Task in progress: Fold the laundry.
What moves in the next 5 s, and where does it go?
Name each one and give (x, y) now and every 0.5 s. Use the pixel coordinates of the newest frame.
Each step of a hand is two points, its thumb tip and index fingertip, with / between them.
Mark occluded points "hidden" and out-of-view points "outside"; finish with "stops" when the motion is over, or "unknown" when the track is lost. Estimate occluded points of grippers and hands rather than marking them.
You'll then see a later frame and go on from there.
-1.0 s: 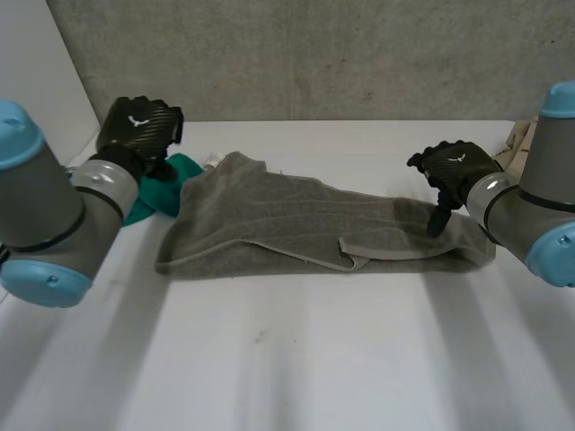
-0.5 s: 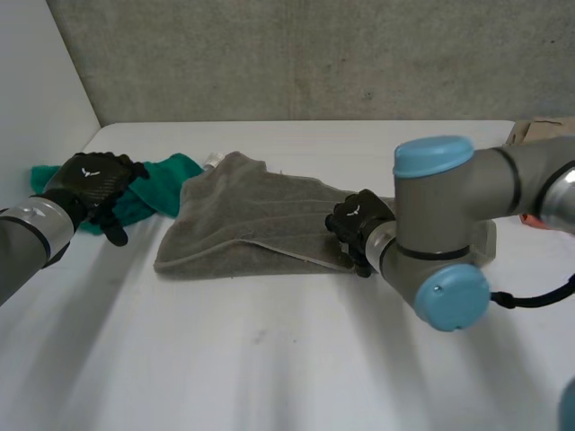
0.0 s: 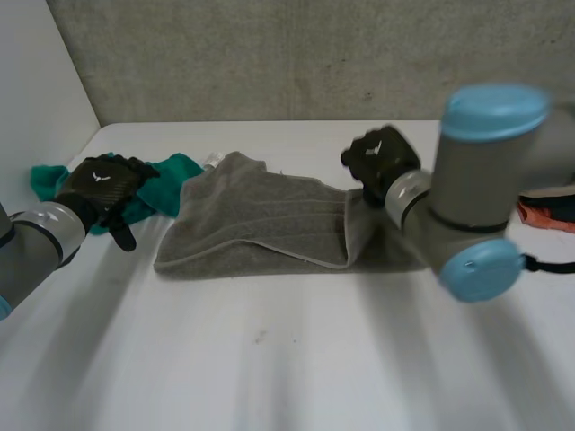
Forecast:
gray towel: (299, 224) (342, 186) (316, 202) (304, 126) (300, 93) (298, 163) (296, 219) (293, 217) (290, 215) (287, 212) (287, 233)
left black-gloved robot hand: (128, 246)/(156, 172) (165, 260)/(190, 223) (149, 161)/(164, 127) (145, 112)/(156, 80) (148, 123)/(158, 90) (152, 192)/(163, 155) (151, 243)/(166, 202) (136, 221)/(162, 178) (131, 207)/(155, 171) (128, 198)/(146, 171) (129, 297)/(164, 268)
right black-gloved robot hand: (373, 200)/(349, 167) (474, 69)/(467, 47) (521, 115)/(514, 93) (512, 101)/(504, 77) (501, 104)/(494, 81) (503, 172)/(496, 155) (489, 241)/(479, 221) (408, 313)/(390, 259) (402, 287)/(390, 249) (397, 293)/(385, 253) (467, 304)/(431, 269)

